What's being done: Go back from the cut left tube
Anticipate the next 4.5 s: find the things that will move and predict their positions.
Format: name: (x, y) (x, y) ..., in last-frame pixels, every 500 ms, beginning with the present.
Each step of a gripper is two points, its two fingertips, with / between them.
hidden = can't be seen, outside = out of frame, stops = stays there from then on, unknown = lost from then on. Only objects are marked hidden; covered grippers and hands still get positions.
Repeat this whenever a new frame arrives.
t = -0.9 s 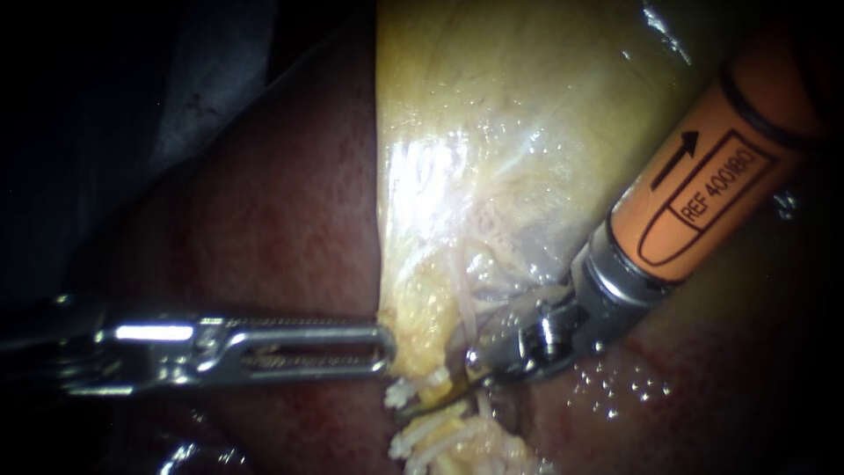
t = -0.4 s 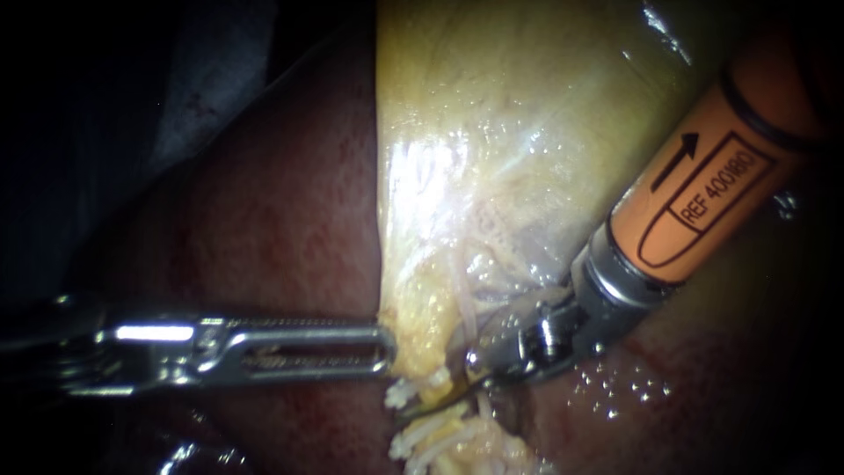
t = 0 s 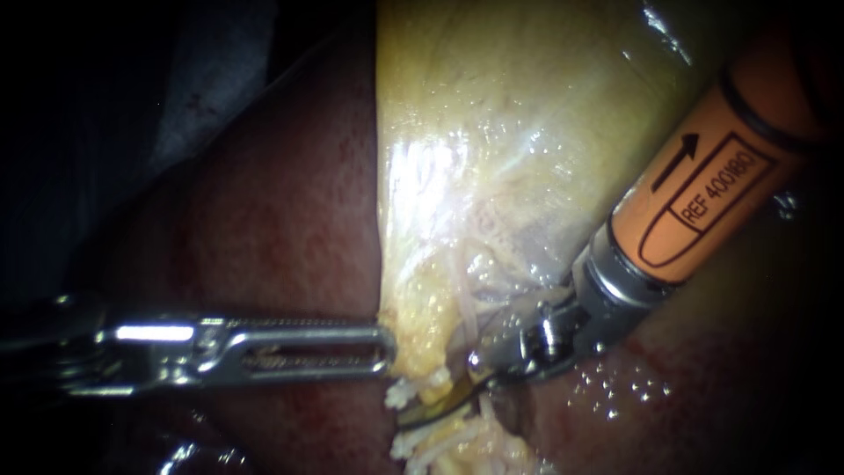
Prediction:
yellow-green gallbladder: (541, 161) (541, 161) (541, 161) (541, 161) (542, 160) (544, 159) (554, 154) (563, 149) stops
white surgical clip: (415, 388) (415, 388) (415, 388) (415, 388) (417, 387) (421, 384) (443, 373) (455, 358) (455, 352) (456, 351)
left forceps gripper: (394, 343)/(392, 355) (394, 343)/(392, 355) (393, 343)/(390, 355) (392, 342)/(390, 354) (394, 341)/(391, 352) (399, 338)/(396, 349) (429, 320)/(426, 332) (447, 297)/(443, 310) (447, 288)/(443, 302) (450, 288)/(446, 301)
right scissors gripper: (397, 429)/(402, 404) (405, 441)/(410, 395) (426, 450)/(427, 387) (530, 385)/(512, 326) (611, 330)/(582, 272) (658, 291)/(628, 226) (677, 277)/(648, 207) stops

